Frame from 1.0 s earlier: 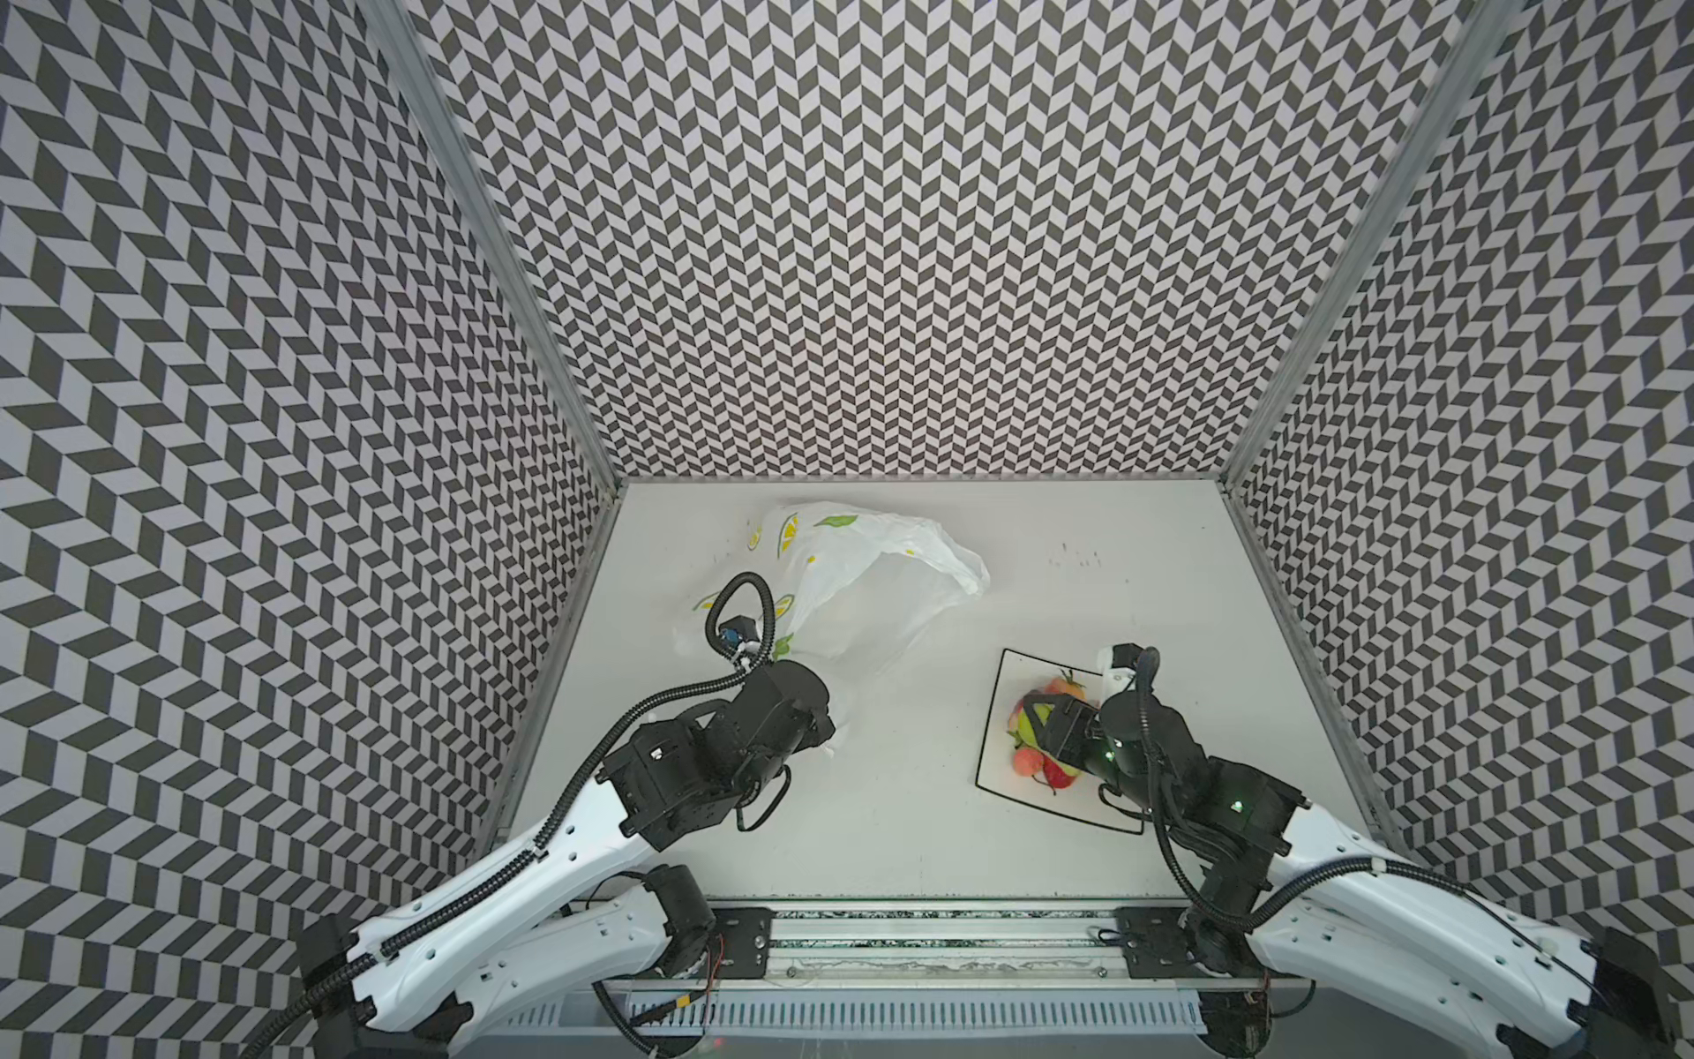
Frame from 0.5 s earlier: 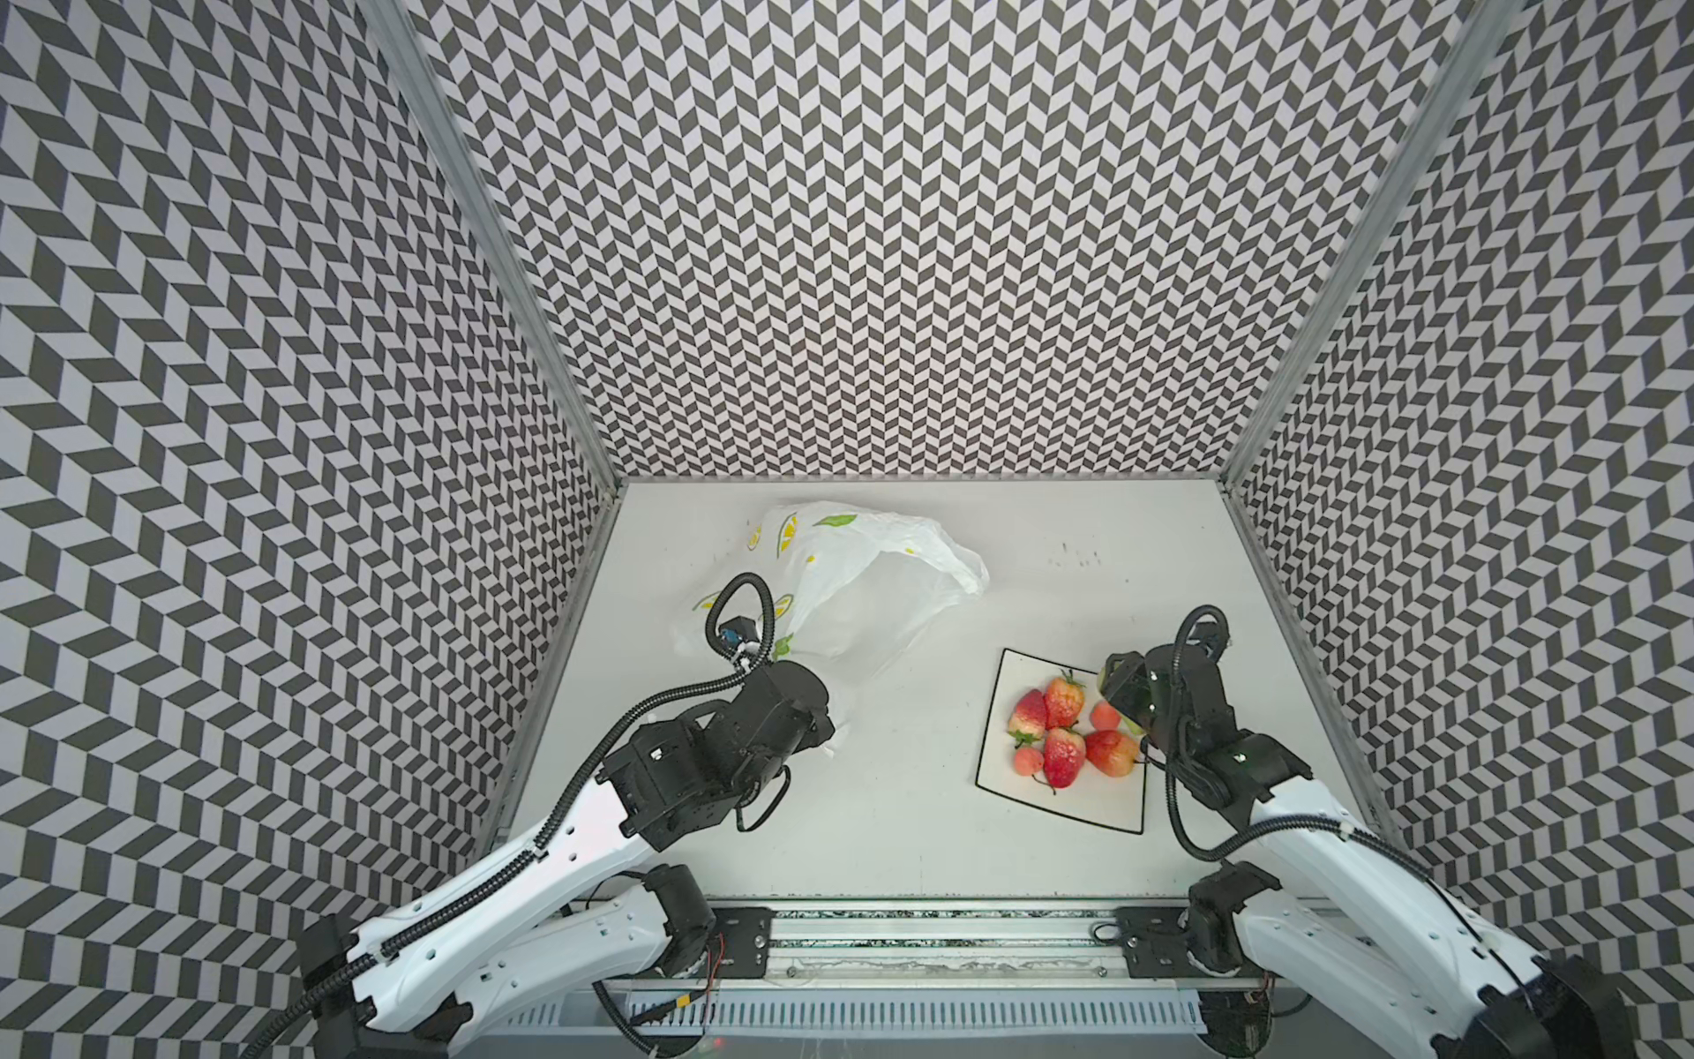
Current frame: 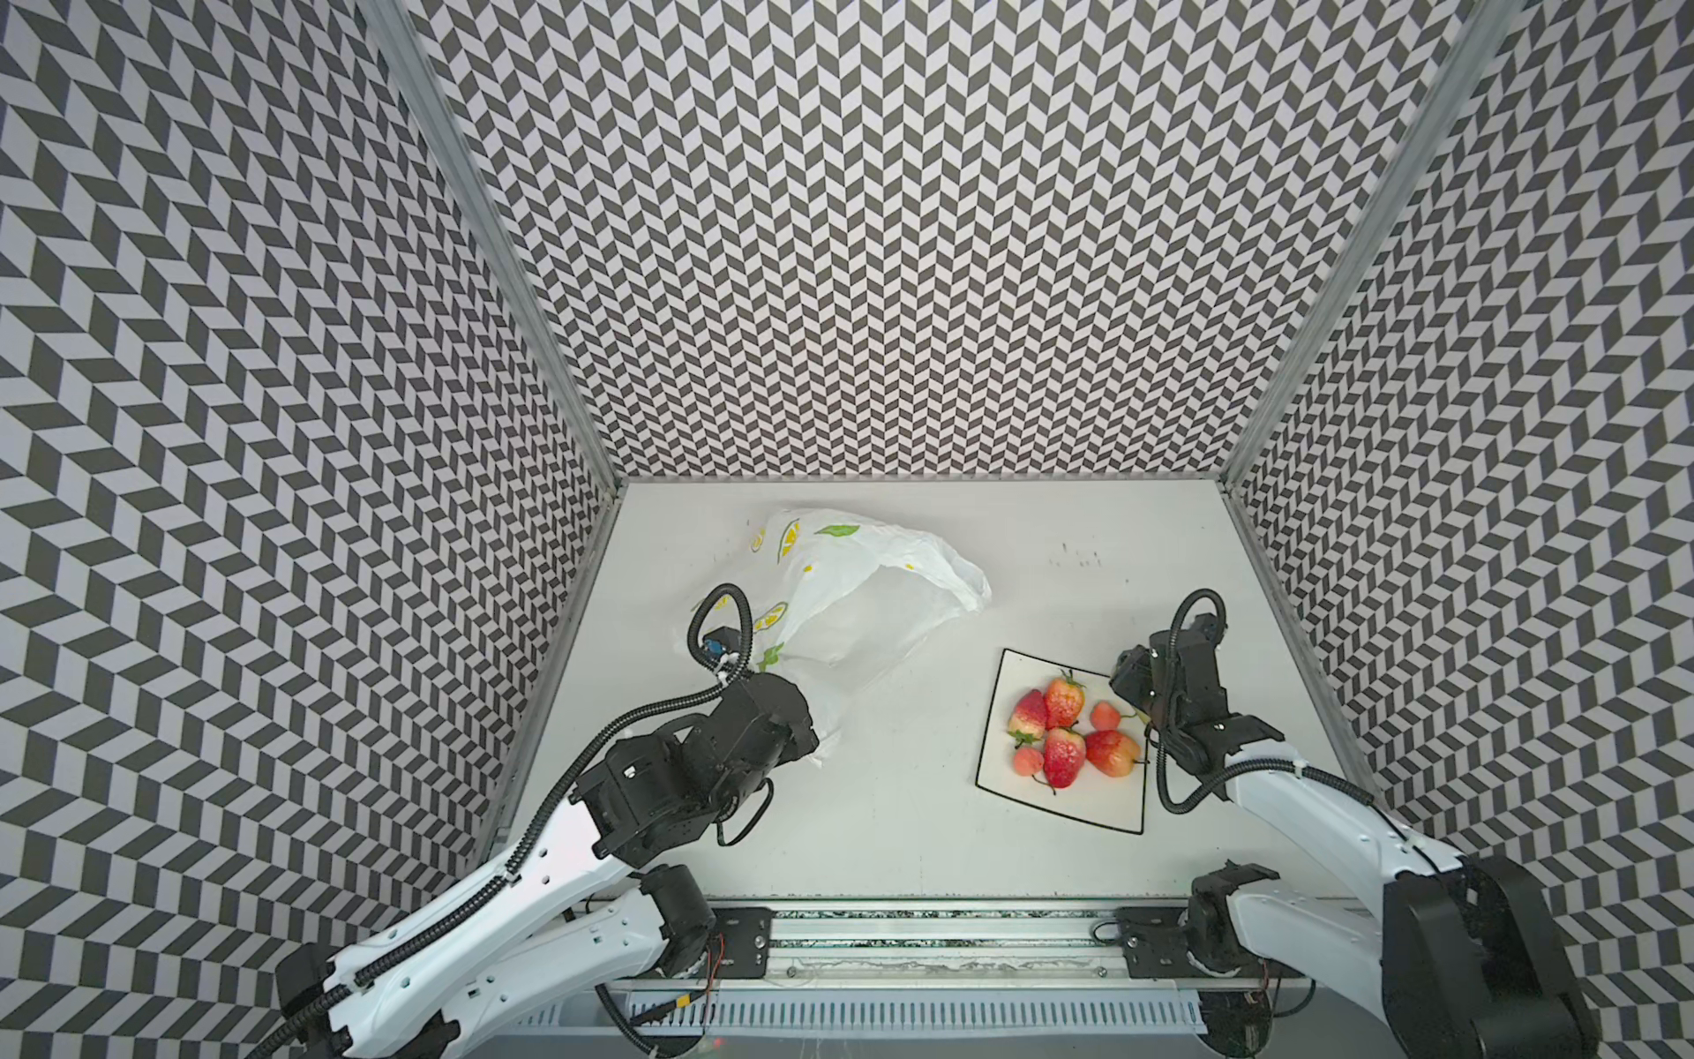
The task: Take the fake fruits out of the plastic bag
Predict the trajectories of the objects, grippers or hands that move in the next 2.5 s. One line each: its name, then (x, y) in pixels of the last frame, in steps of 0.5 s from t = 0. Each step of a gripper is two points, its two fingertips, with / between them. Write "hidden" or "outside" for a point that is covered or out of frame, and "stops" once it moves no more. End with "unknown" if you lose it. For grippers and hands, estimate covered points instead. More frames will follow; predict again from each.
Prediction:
robot's left gripper: (796, 702)/(798, 701) (779, 721)/(781, 720) (792, 705)/(798, 703) (763, 653)/(835, 626) (623, 629)/(690, 584) (651, 648)/(719, 628)
robot's right gripper: (1124, 658)/(1156, 678) (1119, 662)/(1158, 689) (1131, 612)/(1179, 647) (1157, 598)/(1209, 635) (1199, 605)/(1259, 647) (1163, 602)/(1227, 626)

